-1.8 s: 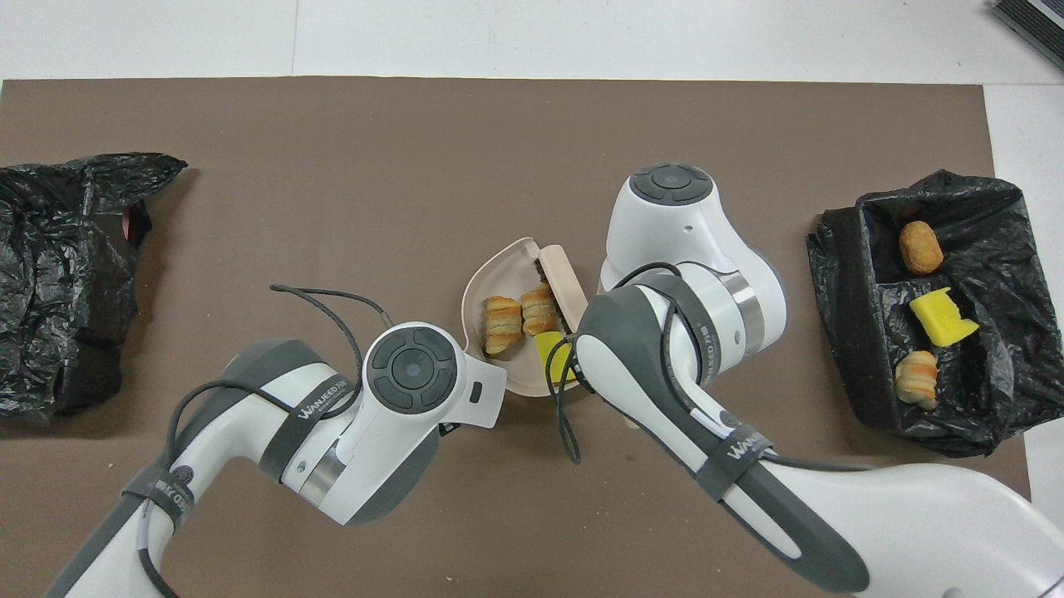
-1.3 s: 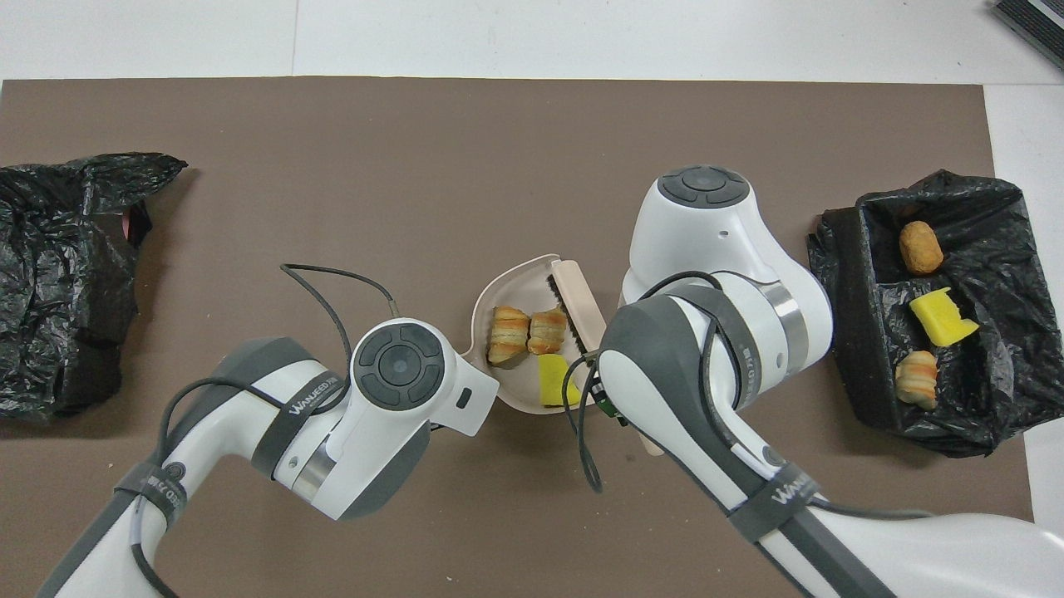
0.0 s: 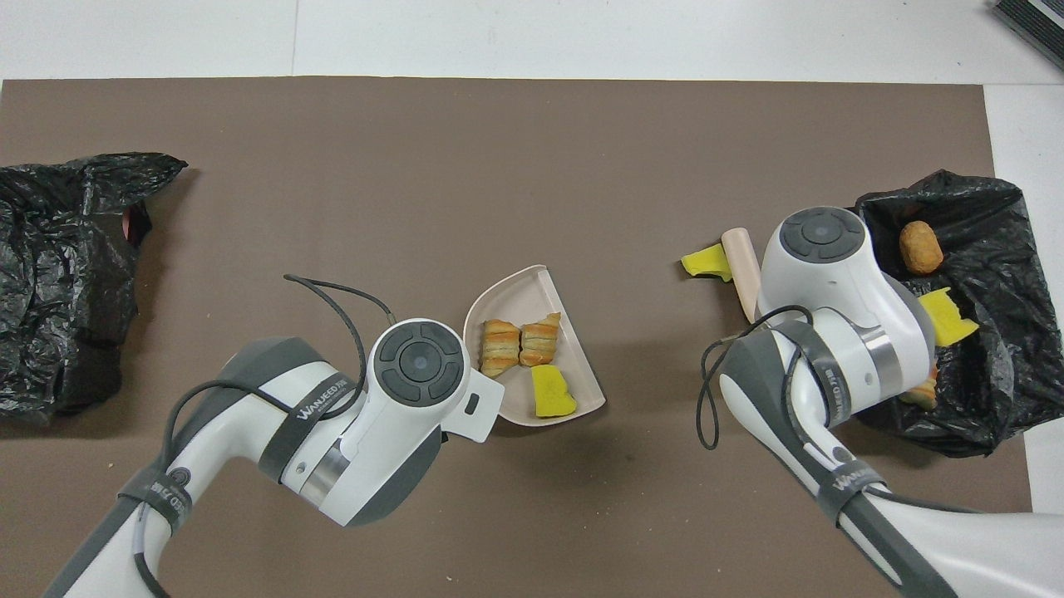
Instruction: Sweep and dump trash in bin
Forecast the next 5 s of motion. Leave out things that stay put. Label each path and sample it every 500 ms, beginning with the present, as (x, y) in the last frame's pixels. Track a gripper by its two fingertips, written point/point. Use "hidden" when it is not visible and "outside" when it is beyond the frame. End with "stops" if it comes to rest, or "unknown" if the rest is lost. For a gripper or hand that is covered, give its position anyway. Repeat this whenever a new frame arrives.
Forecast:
beige dustpan: (517, 349) (517, 349) (519, 344) (512, 332) (499, 326) (468, 305) (393, 268) (234, 246) (140, 264) (11, 299) (0, 294)
beige hand brush: (761, 321) (662, 354) (612, 367) (609, 359) (608, 362) (605, 373) (595, 401) (543, 469) (538, 482) (546, 494) (552, 494)
striped toy croissant: (500, 347) (500, 347) (500, 347) (489, 332) (479, 326) (452, 306) (377, 270) (225, 250) (176, 256) hidden hidden
striped toy croissant: (539, 341) (539, 341) (535, 320) (525, 306) (516, 300) (488, 280) (415, 243) (265, 221) (216, 229) hidden hidden
yellow sponge piece: (552, 392) (552, 392) (555, 389) (540, 375) (530, 369) (501, 349) (425, 317) (264, 300) (211, 309) hidden hidden
yellow sponge piece: (707, 262) (603, 298) (547, 292) (549, 284) (540, 277) (510, 258) (437, 218) (288, 195) (188, 215) (29, 253) (14, 249)
robot's left gripper: (422, 407)/(414, 386) (421, 405)/(414, 385) (423, 392)/(416, 372) (407, 374)/(402, 354) (393, 363)/(388, 343) (333, 330)/(329, 310) (215, 294)/(212, 272) (87, 288)/(86, 265) outside outside outside
robot's right gripper: (778, 375)/(760, 379) (646, 431)/(630, 438) (647, 424)/(631, 430) (648, 423)/(630, 430) (649, 435)/(631, 442) (637, 458)/(618, 463) (600, 501)/(581, 505) (558, 545)/(539, 546) (557, 559)/(539, 560) (561, 566)/(543, 567) (572, 563)/(552, 564)

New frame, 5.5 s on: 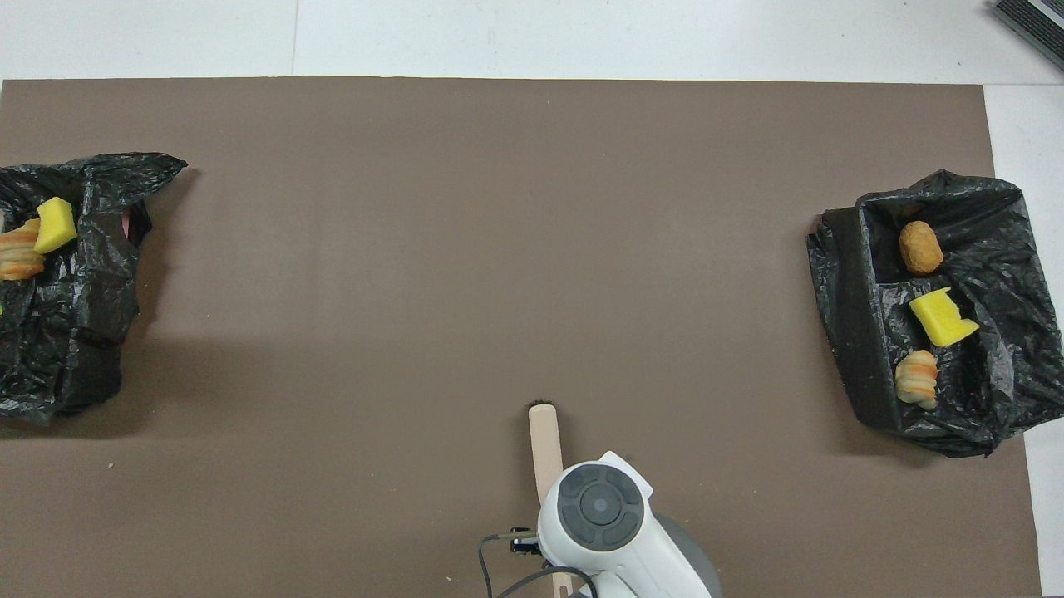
beige dustpan: hidden hidden hidden (103, 234) (193, 217) (288, 203) (379, 208) (476, 226) (539, 264) stops
striped toy croissant: hidden hidden (3, 299) hidden hidden hidden hidden (5, 274) (5, 274) (5, 274) hidden
robot's left gripper: outside outside outside outside (57, 281)/(40, 259) (231, 302)/(208, 289) (408, 337)/(384, 330) (526, 345)/(504, 343) (541, 342)/(506, 339) (483, 284)/(414, 289) (332, 223)/(259, 232)
robot's right gripper: (592, 539)/(542, 540) (631, 445)/(565, 435) (685, 384)/(615, 373) (753, 329)/(674, 318) (889, 265)/(798, 250) (946, 250)/(851, 243) (947, 265)/(853, 260) (949, 260)/(856, 255) (949, 260)/(856, 255) (944, 270)/(852, 266) (944, 270)/(851, 266)

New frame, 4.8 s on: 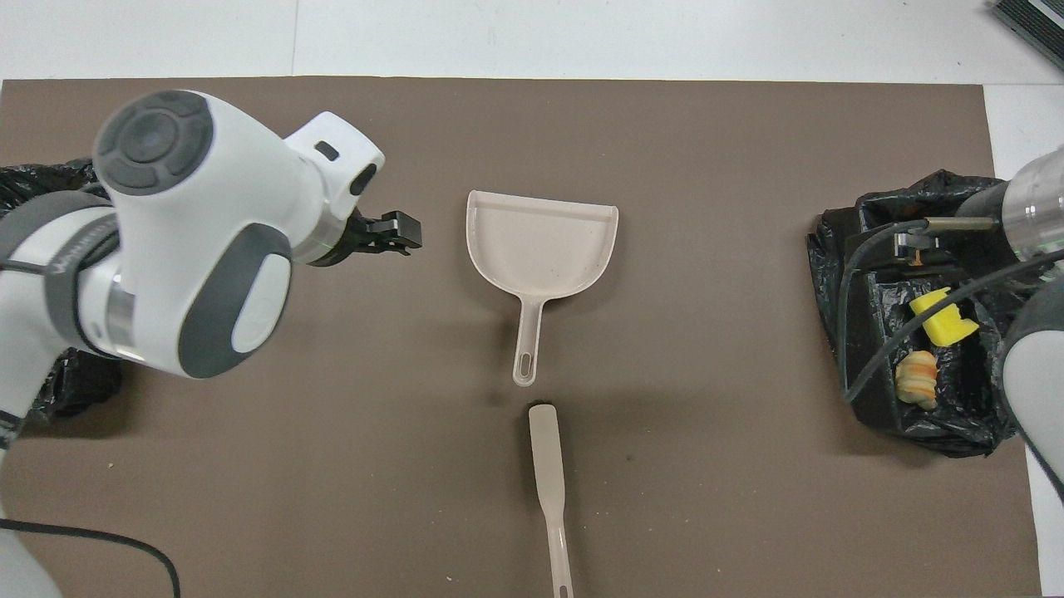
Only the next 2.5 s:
robot's left gripper: (399, 243)/(328, 252) (265, 220)/(191, 226) (151, 233)/(75, 235) (151, 238)/(69, 236) (117, 270)/(28, 268) (114, 284)/(23, 280)

